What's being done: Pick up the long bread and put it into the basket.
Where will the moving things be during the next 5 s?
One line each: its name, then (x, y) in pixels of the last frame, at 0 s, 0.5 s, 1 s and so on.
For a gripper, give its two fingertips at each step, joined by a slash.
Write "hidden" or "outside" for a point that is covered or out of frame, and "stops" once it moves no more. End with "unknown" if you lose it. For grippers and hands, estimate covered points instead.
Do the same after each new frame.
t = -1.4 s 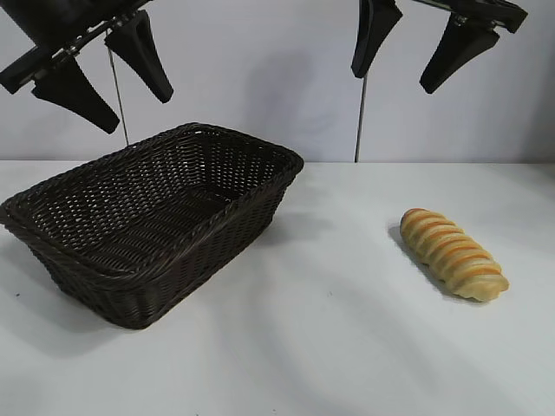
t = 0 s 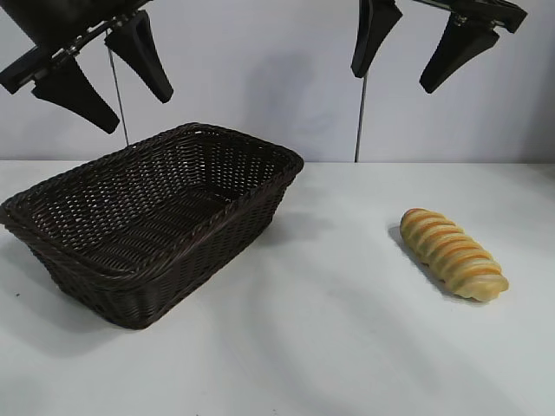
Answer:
dark wicker basket: (152, 223) (152, 223) (152, 223) (152, 223) (152, 223) (152, 223) (152, 223) (152, 223) (152, 223) (167, 228) (172, 238)
left gripper: (113, 130)/(167, 100) (99, 133)/(158, 99) (86, 135)/(148, 99) (41, 168)/(111, 127) (7, 238)/(81, 185) (0, 234)/(70, 188) (7, 273)/(76, 227) (31, 294)/(89, 247) (57, 301)/(92, 261) (71, 296)/(86, 272) (64, 300)/(77, 278)

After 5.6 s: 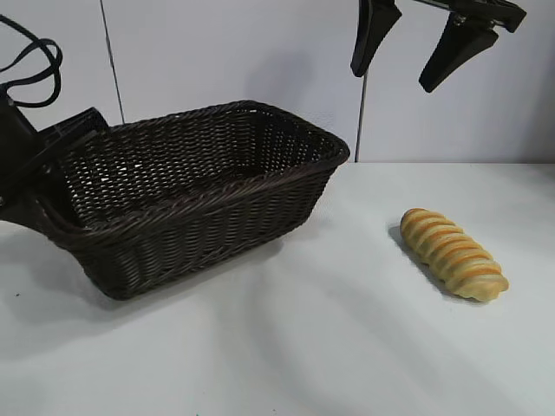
dark wicker basket: (183, 198) (191, 206) (204, 206) (209, 224) (213, 242) stops
left gripper: (64, 242)/(79, 229) (63, 240)/(78, 229) (83, 224)/(98, 215) (94, 238)/(108, 230) (104, 251)/(118, 245) (85, 236)/(125, 222) (66, 220)/(132, 199) (48, 171)/(127, 142) (70, 135)/(148, 89) (77, 129)/(153, 79) (78, 128)/(154, 77)
right gripper: (357, 75)/(426, 90) (357, 75)/(426, 90) (357, 75)/(426, 90) (357, 75)/(426, 90) (357, 75)/(426, 90) (357, 75)/(426, 90) (357, 75)/(426, 90) (357, 75)/(426, 90) (357, 75)/(426, 90) (358, 76)/(426, 91) (375, 100)/(444, 108)

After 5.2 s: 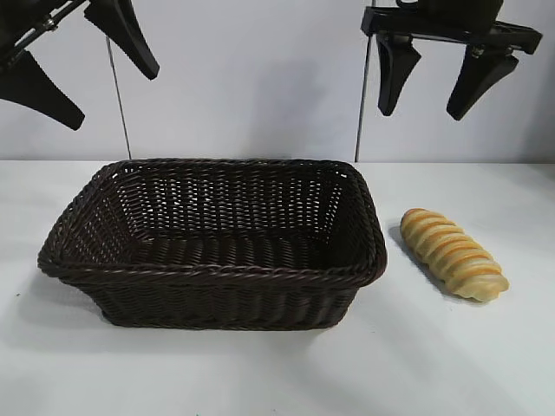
long striped bread: (453, 254) (453, 254) (453, 254) (453, 253) (453, 253) (454, 249) (463, 179) (424, 136) (347, 131) (282, 163) (252, 198)
right gripper: (385, 114)/(454, 119) (427, 136)/(495, 142) (433, 207)/(500, 209) (436, 221)/(488, 222) (439, 236)/(476, 234) (443, 248)/(465, 243) (452, 179)/(473, 175) (412, 136)/(434, 132) (335, 132)/(357, 128) (271, 165)/(292, 160) (240, 192)/(269, 185)

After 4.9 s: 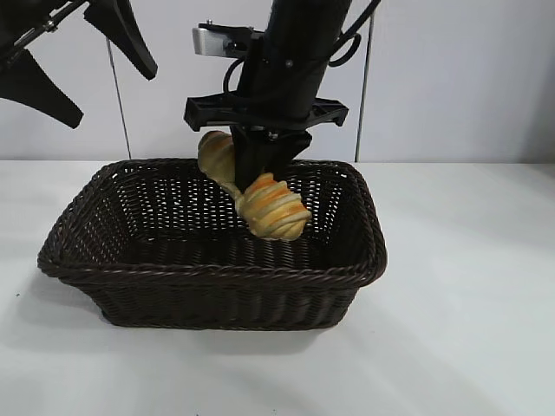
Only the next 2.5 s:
long striped bread: (253, 186) (247, 236) (246, 244) stops
right gripper: (245, 191)/(264, 184) (225, 198)/(284, 189) (274, 144)/(336, 143) (367, 101)/(431, 108) (385, 79)/(449, 89) (380, 77)/(444, 89)

